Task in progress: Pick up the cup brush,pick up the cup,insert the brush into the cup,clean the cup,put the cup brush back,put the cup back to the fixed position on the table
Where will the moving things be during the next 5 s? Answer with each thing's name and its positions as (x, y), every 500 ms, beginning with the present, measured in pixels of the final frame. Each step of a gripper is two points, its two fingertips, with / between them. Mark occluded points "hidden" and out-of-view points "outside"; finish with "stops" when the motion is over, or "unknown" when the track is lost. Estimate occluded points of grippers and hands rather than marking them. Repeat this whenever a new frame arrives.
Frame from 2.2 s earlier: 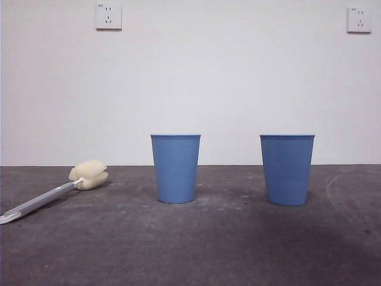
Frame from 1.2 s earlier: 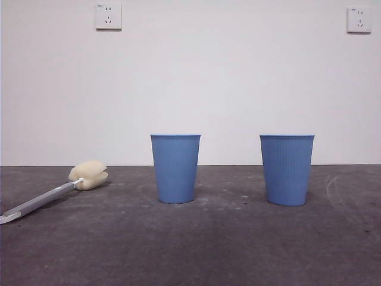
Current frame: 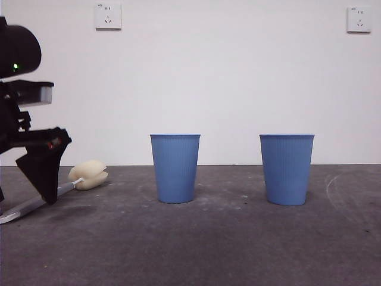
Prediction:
cup brush with sponge head: (60, 190) (60, 190) (70, 155) (66, 71) (57, 31) (57, 29) (57, 28) (57, 28) (61, 36) (67, 47) (97, 90)
blue ribbed cup: (287, 169) (287, 169) (287, 169) (287, 169) (287, 169) (287, 169) (287, 169) (287, 169) (292, 152) (298, 131) (338, 118)
left gripper: (52, 204)/(2, 200) (37, 214)/(11, 210) (33, 178)/(22, 174) (22, 92)/(14, 89) outside outside outside outside outside outside outside
right gripper: outside outside outside outside (294, 136)/(349, 147) (275, 166)/(328, 168) (267, 178)/(318, 178) (267, 178)/(309, 178) (274, 164)/(313, 162) (283, 148)/(322, 142) (344, 139)/(363, 122)

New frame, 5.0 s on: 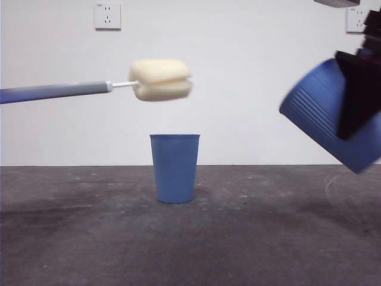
cup brush with sponge head: (97, 88) (108, 136) (131, 159) (144, 168) (118, 164) (78, 155) (110, 153) (140, 170) (99, 155) (45, 120) (48, 66)
blue ribbed cup: (337, 116) (339, 161) (304, 181) (253, 174) (239, 168) (247, 168) (238, 166) (230, 165) (218, 164) (218, 160) hidden
right gripper: (342, 136)/(361, 120) (365, 187)/(362, 165) (335, 212)/(325, 187) (281, 204)/(274, 181) (266, 197)/(261, 175) (275, 197)/(268, 175) (264, 195)/(259, 173) (256, 195)/(252, 173) (245, 195)/(242, 173) (241, 191)/(240, 169) outside

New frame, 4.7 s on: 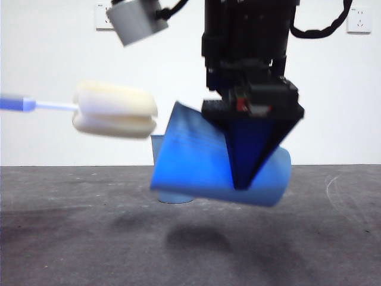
cup brush with sponge head: (39, 105) (51, 49) (56, 48) (57, 132) (68, 181) (65, 192) stops
blue ribbed cup: (219, 157) hidden hidden hidden hidden hidden (307, 4) (321, 89) (302, 143) (286, 157) (274, 167)
left gripper: outside outside outside (25, 152)/(15, 149) (44, 201)/(29, 200) (51, 182)/(18, 190) (50, 63)/(7, 89) outside outside outside outside
right gripper: (241, 188)/(241, 166) outside outside outside outside outside outside (298, 108)/(346, 108) (282, 157)/(324, 156) (267, 169)/(307, 168) (257, 178)/(295, 176)

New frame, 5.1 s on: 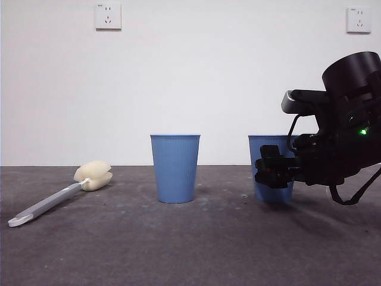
right gripper: (257, 178)/(295, 176) (257, 178)/(295, 177) (257, 200)/(298, 195) (276, 166)/(320, 169) outside outside outside outside outside outside outside

